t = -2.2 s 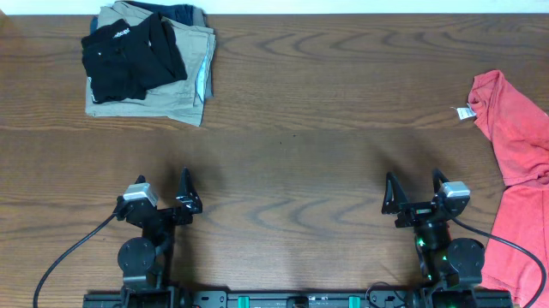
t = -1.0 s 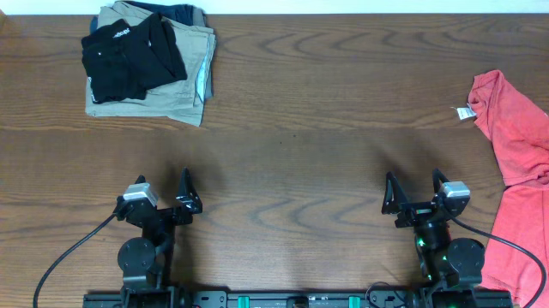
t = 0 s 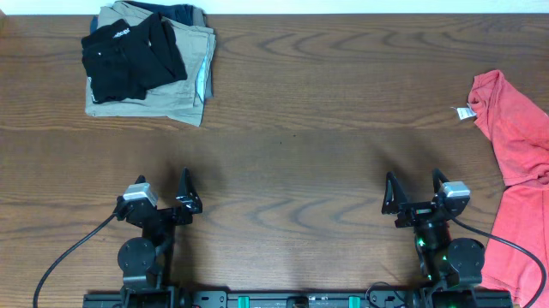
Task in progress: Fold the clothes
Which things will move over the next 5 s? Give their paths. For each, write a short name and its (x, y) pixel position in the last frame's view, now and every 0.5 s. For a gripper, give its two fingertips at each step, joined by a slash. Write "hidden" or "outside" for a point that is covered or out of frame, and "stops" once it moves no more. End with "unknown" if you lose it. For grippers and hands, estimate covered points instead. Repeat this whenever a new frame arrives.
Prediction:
red printed T-shirt: (523, 187) (523, 187) (523, 187) (523, 187) (523, 187) (523, 187) (523, 187) (523, 187) (523, 187) (524, 184) (492, 172)
right gripper: (389, 173)/(436, 169) (389, 173)/(436, 169) (389, 173)/(436, 169) (376, 180)/(401, 172) (418, 159)/(444, 158) (492, 120)/(513, 141) (501, 133)/(514, 160) (511, 146)/(517, 172) (515, 154)/(519, 170) (519, 146)/(521, 152) (461, 101)/(463, 106)

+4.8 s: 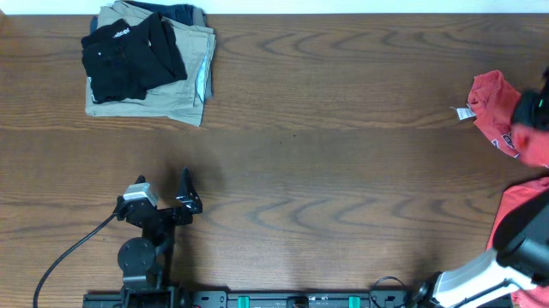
red printed T-shirt: (525, 181) (442, 158) (326, 180) (314, 182) stops
left gripper: (141, 176)/(186, 169) (141, 176)/(186, 169) (141, 176)/(186, 169) (141, 176)/(186, 169) (141, 176)/(186, 169) (175, 181)/(211, 182) (209, 188)/(235, 195) (215, 188)/(240, 191) (238, 158)/(254, 183) (238, 150)/(252, 173) (242, 156)/(256, 176)
right gripper: (523, 125)/(526, 130) (367, 65)/(370, 71) (242, 117)/(245, 122) (316, 101)/(336, 128) (447, 113)/(478, 148) (444, 150)/(477, 189) (414, 184)/(446, 225) (408, 184)/(441, 222) (406, 180)/(439, 216) stops

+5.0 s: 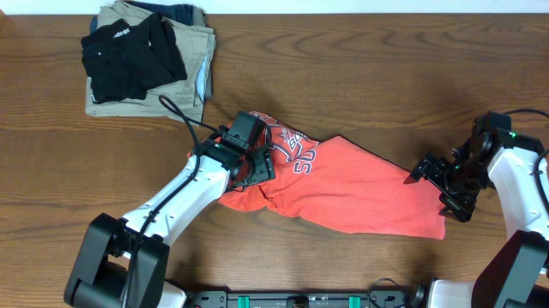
red printed T-shirt: (314, 182) (314, 182) (314, 182) (314, 182) (308, 185) (297, 189) (286, 193) (284, 193) (283, 195) (281, 198) (298, 193)
left gripper: (242, 156)/(256, 176) (244, 163)/(251, 174) (245, 166)/(249, 172) (244, 168)/(247, 172) (215, 178)/(219, 182) (170, 194)/(174, 198) (124, 210)/(128, 214) (114, 213)/(119, 217) (108, 217)/(129, 227) (101, 222)/(142, 240) (113, 220)/(151, 238)
right gripper: (405, 182)/(440, 214) (405, 182)/(440, 214) (405, 182)/(440, 214) (405, 182)/(440, 214) (409, 183)/(444, 216) (417, 184)/(451, 218) (425, 185)/(458, 221) (428, 195)/(457, 237) (425, 204)/(445, 239) (422, 214)/(431, 236) (447, 196)/(451, 203)

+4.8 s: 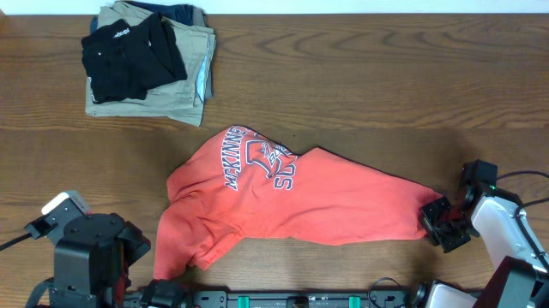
red printed T-shirt: (281, 198) (322, 187) (359, 179) (377, 177) (377, 177) (377, 177) (377, 177) (387, 170) (361, 183) (356, 122) (360, 42)
left gripper: (101, 222)/(142, 240) (130, 217)/(165, 236) (168, 208)/(199, 230) (224, 197)/(248, 223) (268, 197)/(281, 225) (278, 202)/(289, 226) (281, 213)/(286, 221) (273, 191)/(277, 196) (217, 170)/(220, 176) (182, 106)/(186, 111) (156, 30)/(160, 36)
right gripper: (425, 220)/(428, 227) (481, 161)/(484, 167) (522, 122)/(525, 128) (532, 119)/(534, 125) (530, 121)/(533, 127) (530, 121)/(532, 127) (528, 124)/(530, 130) (523, 124)/(526, 130) (517, 125)/(519, 130) outside outside

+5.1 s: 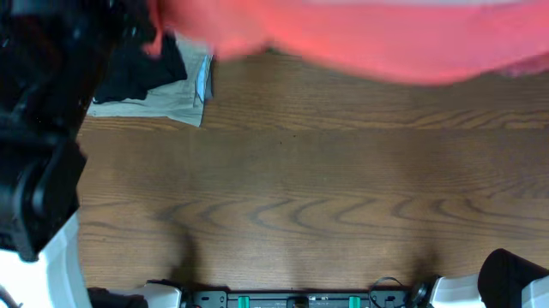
red printed T-shirt: (360, 26) (362, 57) (364, 88) (365, 119) (355, 134) (349, 143) stops
left gripper: (151, 15)/(155, 21) (173, 13)/(178, 18) (196, 11)/(200, 15) (218, 9)/(223, 12) (209, 17)/(229, 29) (190, 37)/(219, 57) (172, 98)/(197, 123) (192, 156)/(211, 181) (225, 188)/(239, 212) (232, 193)/(246, 218) (235, 202)/(241, 212)
right gripper: outside outside outside outside outside (497, 51)/(530, 90) (491, 90)/(528, 129) (464, 129)/(504, 168) (452, 140)/(493, 178) (452, 140)/(493, 178) (454, 144)/(495, 182)

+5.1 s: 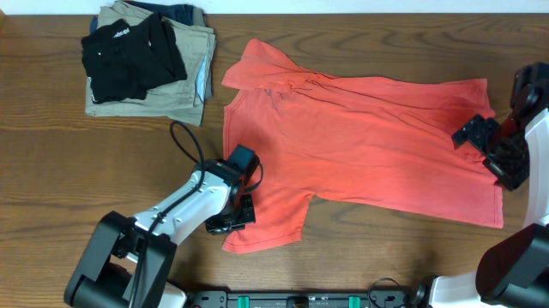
red printed T-shirt: (349, 145) (347, 147) (347, 147) (347, 147) (347, 147) (347, 148) (347, 153) (341, 163) (347, 151) (348, 143) (348, 139)
left gripper: (235, 204)/(239, 210) (226, 201)/(230, 206) (226, 201)/(230, 206) (226, 201)/(230, 206) (225, 201)/(229, 207) (224, 202)/(228, 208) (218, 215)/(222, 220) (214, 234)/(219, 239) (242, 192)/(246, 197) (244, 163)/(248, 168) (245, 146)/(250, 151)
right gripper: (455, 145)/(495, 183) (476, 170)/(497, 209) (487, 192)/(500, 228) (490, 205)/(498, 232) (488, 212)/(492, 228) (482, 217)/(485, 226) (485, 214)/(487, 220) (497, 198)/(499, 204) (494, 180)/(497, 186) (487, 161)/(489, 167) (482, 150)/(485, 156)

